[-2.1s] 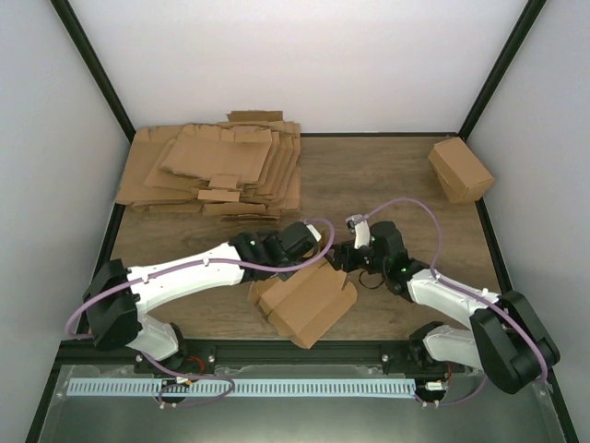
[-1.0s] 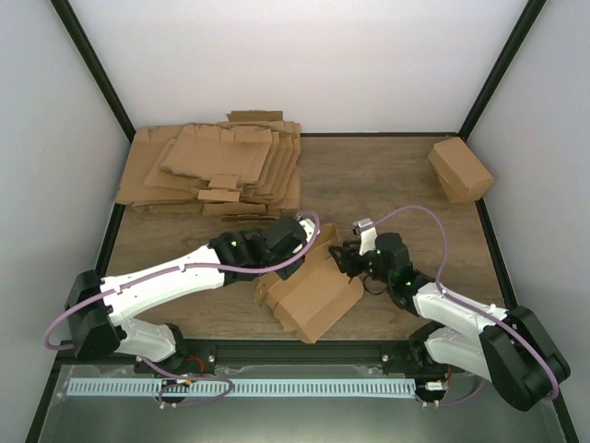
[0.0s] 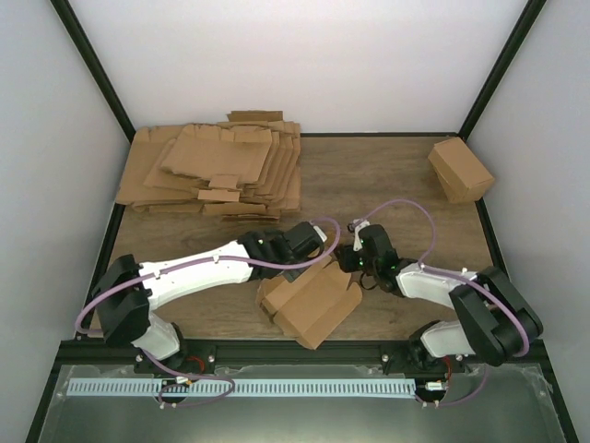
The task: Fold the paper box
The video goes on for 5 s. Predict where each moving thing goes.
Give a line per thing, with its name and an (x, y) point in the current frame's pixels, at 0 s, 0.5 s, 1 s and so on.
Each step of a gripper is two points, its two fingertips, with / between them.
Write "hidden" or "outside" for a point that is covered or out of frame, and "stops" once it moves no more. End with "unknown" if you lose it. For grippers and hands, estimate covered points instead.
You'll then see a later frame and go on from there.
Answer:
brown cardboard box blank: (311, 294) (316, 305) (312, 304) (305, 299) (305, 297) (312, 297) (312, 298) (311, 300) (312, 302) (317, 304) (313, 300)
robot's right gripper: (335, 250)/(347, 249) (330, 253)/(341, 251) (335, 253)/(345, 252) (324, 255)/(333, 253) (319, 260)/(327, 258) (324, 262)/(331, 260) (330, 264)/(331, 264) (330, 272)/(332, 271) (325, 280)/(328, 279) (327, 276)/(341, 274) (339, 265)/(359, 264)

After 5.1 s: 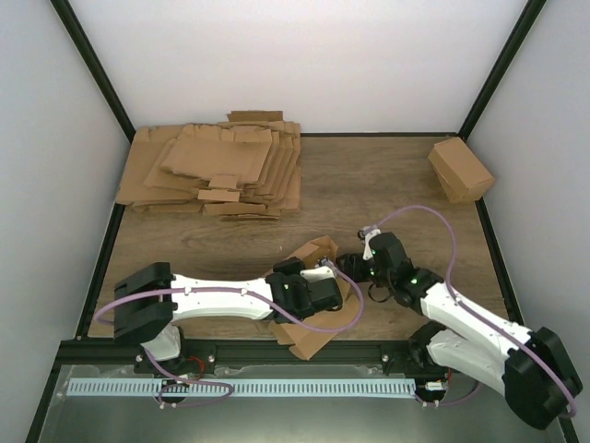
brown cardboard box blank: (312, 299) (310, 295) (305, 293) (305, 302) (314, 305) (306, 301) (292, 295) (289, 293) (298, 286) (294, 288) (300, 290)
robot's left gripper: (294, 259)/(294, 260) (293, 257)/(293, 258) (292, 249)/(292, 249) (294, 255)/(295, 256) (305, 270)/(306, 275) (305, 247)/(322, 265) (286, 221)/(306, 228) (275, 244)/(289, 248) (275, 244)/(287, 246) (274, 247)/(286, 247) (273, 249)/(285, 249)
robot's right gripper: (337, 260)/(354, 259) (329, 250)/(334, 248) (330, 251)/(330, 251) (331, 262)/(331, 262) (335, 268)/(335, 268) (334, 260)/(334, 259) (332, 255)/(332, 255) (328, 253)/(329, 253) (318, 243)/(319, 243) (305, 246)/(305, 246) (298, 247)/(299, 247)

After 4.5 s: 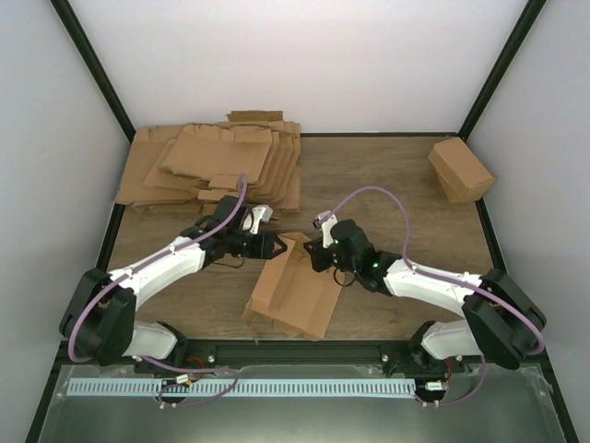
brown cardboard box blank: (294, 288) (300, 291) (296, 303) (294, 304) (286, 309) (285, 310) (284, 310) (285, 309) (296, 298) (310, 284) (306, 294)
robot's left gripper: (275, 247)/(286, 248) (273, 249)/(285, 249) (279, 258)/(291, 258) (277, 258)/(290, 259) (273, 262)/(286, 263) (271, 265)/(285, 266) (275, 270)/(289, 272) (275, 270)/(288, 272) (274, 265)/(289, 268) (273, 249)/(290, 253) (271, 259)/(288, 261)
robot's right gripper: (304, 245)/(305, 245) (298, 247)/(299, 247) (304, 259)/(306, 259) (304, 258)/(307, 257) (303, 274)/(314, 270) (310, 283)/(323, 279) (318, 276)/(335, 271) (317, 265)/(326, 262) (315, 258)/(316, 258) (302, 241)/(302, 241) (302, 254)/(303, 254)

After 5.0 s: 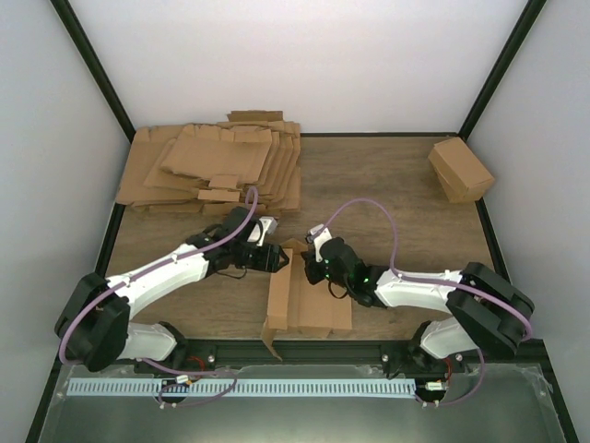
brown cardboard box blank: (306, 295) (309, 303) (309, 303) (307, 306) (298, 305) (296, 305) (301, 309) (288, 310) (282, 311) (281, 310) (280, 301)
robot's left gripper: (271, 259)/(288, 261) (271, 262)/(287, 264) (272, 263)/(291, 266) (272, 271)/(291, 273) (273, 275)/(293, 278) (271, 268)/(289, 272) (276, 267)/(290, 275) (266, 260)/(282, 272) (260, 259)/(275, 271) (251, 248)/(271, 262) (258, 257)/(258, 258)

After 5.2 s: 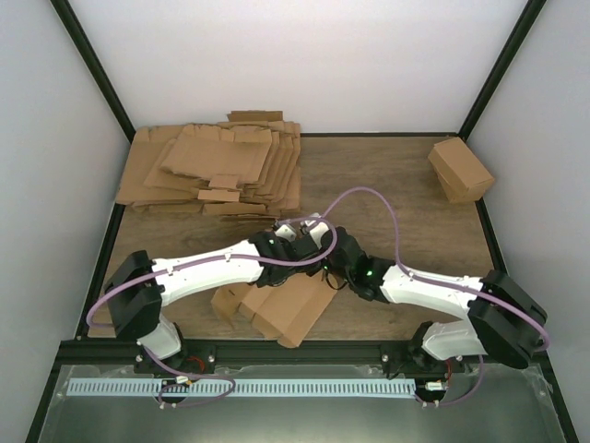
brown cardboard box blank: (278, 293) (277, 297) (277, 300) (275, 308) (276, 311) (283, 311) (285, 312) (282, 311) (290, 313) (295, 315) (299, 318)
robot's left gripper: (254, 246)/(255, 247) (258, 247)/(258, 247) (262, 250)/(262, 250) (262, 257)/(263, 258) (264, 262)/(265, 264) (270, 261)/(271, 261) (278, 259)/(281, 263) (285, 259)/(293, 266) (287, 264)/(295, 270) (291, 266)/(298, 272) (291, 269)/(297, 275)
robot's right gripper: (296, 243)/(296, 242) (300, 249)/(300, 249) (304, 254)/(304, 254) (303, 264)/(304, 264) (302, 267)/(303, 267) (304, 275)/(304, 274) (307, 278)/(309, 277) (319, 283)/(319, 282) (315, 284)/(317, 283) (314, 288)/(318, 286) (310, 292)/(321, 284)

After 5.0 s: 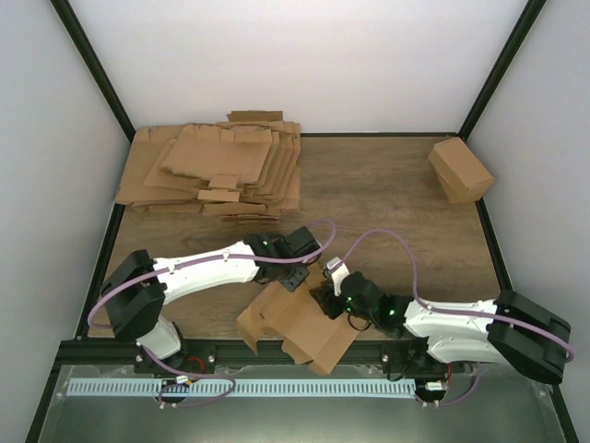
brown cardboard box blank: (300, 318) (302, 319) (310, 325) (310, 328) (307, 328) (300, 317) (294, 296) (295, 290) (296, 295) (297, 299) (297, 300)
robot's left gripper: (291, 269)/(298, 275) (290, 269)/(296, 274) (292, 272)/(294, 274) (291, 274)/(292, 275) (290, 274)/(290, 275) (288, 264)/(288, 264) (282, 244)/(282, 244) (286, 249)/(286, 249) stops
robot's right gripper: (310, 292)/(321, 284) (310, 293)/(320, 285) (311, 289)/(323, 281) (328, 261)/(341, 255) (328, 264)/(338, 262) (323, 268)/(332, 265) (328, 262)/(337, 260) (319, 252)/(327, 247) (312, 260)/(319, 251) (310, 268)/(321, 254) (303, 275)/(313, 258)

